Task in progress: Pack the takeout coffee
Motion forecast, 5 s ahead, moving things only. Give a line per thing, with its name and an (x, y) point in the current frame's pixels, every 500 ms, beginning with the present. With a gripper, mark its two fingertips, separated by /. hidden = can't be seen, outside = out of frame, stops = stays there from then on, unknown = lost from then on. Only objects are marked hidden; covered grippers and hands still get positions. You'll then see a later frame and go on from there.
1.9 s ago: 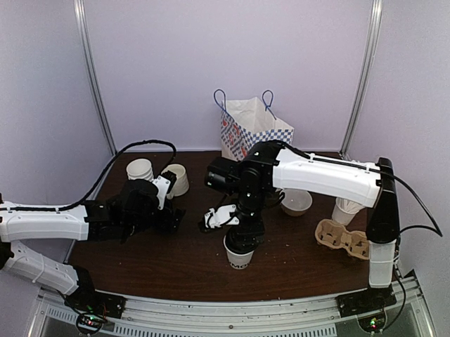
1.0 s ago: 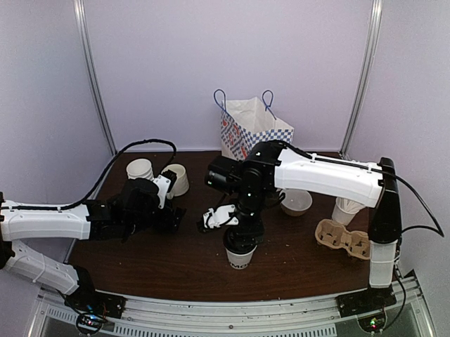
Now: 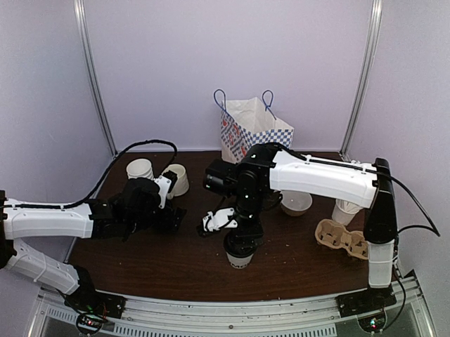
robot's left gripper: (161, 198)/(185, 210) (161, 199)/(185, 211) (165, 199)/(189, 211) (177, 202)/(200, 214) (189, 203)/(208, 212) (211, 224)/(220, 226) (214, 233)/(220, 233) (217, 238)/(222, 237) (218, 240)/(224, 239) (218, 241)/(224, 240) (221, 241)/(227, 240)
robot's right gripper: (243, 252)/(239, 229) (242, 251)/(239, 228) (241, 246)/(237, 220) (241, 242)/(238, 216) (251, 229)/(251, 204) (272, 233)/(275, 226) (261, 241)/(264, 237) (257, 239)/(260, 237) (256, 242)/(259, 240) (256, 243)/(259, 240) (257, 247)/(261, 243)

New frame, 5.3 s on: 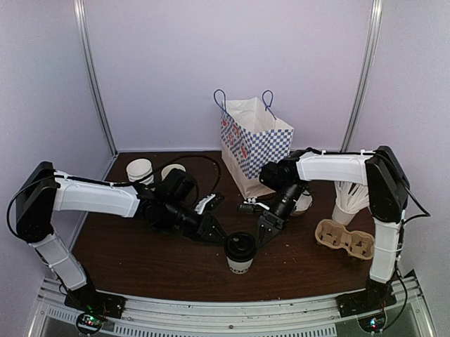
white printed paper cup: (240, 256) (239, 256) (239, 256) (239, 256) (239, 256) (240, 256) (241, 256) (240, 256) (239, 254) (219, 217) (202, 192)
black plastic lid: (240, 246) (240, 246) (239, 246) (239, 246) (240, 246) (242, 246) (243, 246) (241, 246) (240, 246) (219, 207) (202, 181)
robot's left gripper: (222, 241)/(227, 241) (219, 236)/(227, 238) (220, 220)/(229, 232) (239, 216)/(243, 243) (237, 231)/(237, 257) (241, 231)/(241, 255) (243, 232)/(243, 257) (242, 232)/(241, 258) (240, 232)/(239, 255) (208, 192)/(215, 212) (194, 173)/(207, 185)
robot's right gripper: (257, 248)/(262, 246) (256, 240)/(261, 233) (267, 217)/(269, 202) (289, 172)/(293, 152) (291, 173)/(295, 154) (291, 175)/(295, 156) stops

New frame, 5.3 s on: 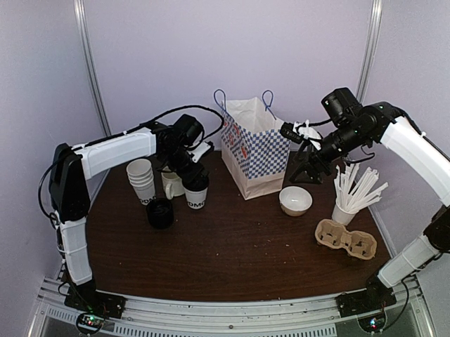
white printed paper cup: (141, 178) (141, 178) (141, 178) (141, 178) (141, 178) (141, 178) (140, 177) (132, 175) (128, 172) (136, 170) (132, 168)
stack of white paper cups: (143, 185) (143, 185) (143, 185) (143, 185) (143, 185) (143, 185) (141, 185) (133, 183) (129, 181) (141, 179) (138, 187)
robot's left gripper: (188, 173)/(204, 185) (186, 175)/(204, 187) (137, 139)/(154, 143) (120, 162)/(133, 164) (123, 170)/(132, 170) (127, 169)/(133, 169) (129, 169)/(130, 169) (123, 164)/(123, 164) (116, 165)/(116, 165) (122, 165)/(122, 165) (120, 165)/(120, 165)
robot's right gripper: (291, 180)/(295, 161) (291, 180)/(295, 161) (291, 184)/(295, 165) (290, 184)/(295, 165) (290, 186)/(294, 167) (289, 186)/(293, 167) stops

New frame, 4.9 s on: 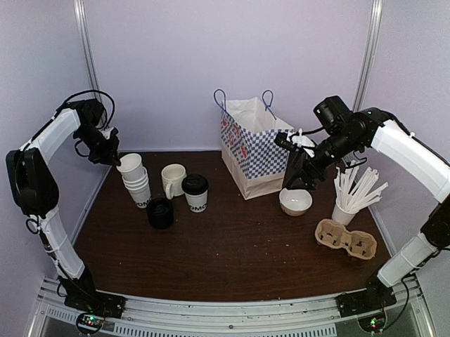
white printed paper cup: (132, 172) (127, 146) (174, 180) (219, 215) (225, 230) (224, 236) stops
robot's left gripper: (120, 165)/(120, 165) (113, 140)/(113, 140) (162, 153)/(162, 153) (209, 200)/(209, 201) (216, 214)/(216, 214) (216, 222)/(216, 222) (212, 221)/(218, 225) (163, 174)/(182, 186) (157, 195)/(171, 206) (165, 206)/(173, 212) (166, 208)/(172, 212)
robot's right gripper: (287, 188)/(291, 169) (286, 188)/(291, 170) (289, 201)/(293, 183) (287, 205)/(292, 188) stops

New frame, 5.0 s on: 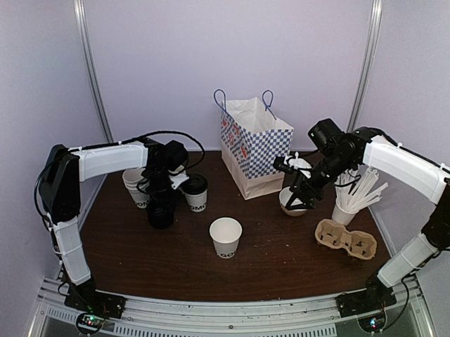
black plastic lid: (160, 209) (160, 209) (160, 209) (160, 209) (160, 208) (159, 189) (156, 204) (163, 187) (182, 147) (202, 112) (208, 113)
robot's left gripper: (166, 208)/(172, 212) (164, 206)/(173, 212) (164, 208)/(170, 213) (166, 211)/(170, 214) (166, 210)/(168, 212) (165, 191)/(168, 193) (162, 207)/(164, 208) (169, 197)/(170, 198) (197, 129)/(197, 128) (198, 108)/(197, 108) (204, 113)/(203, 112)
robot's right gripper: (287, 208)/(291, 190) (287, 208)/(291, 191) (286, 209)/(291, 192) (287, 209)/(291, 192) (287, 209)/(291, 192) (286, 207)/(290, 190) (286, 208)/(290, 191) (285, 205)/(289, 189) (257, 141)/(264, 133) (225, 117)/(229, 126) (215, 107)/(218, 118)

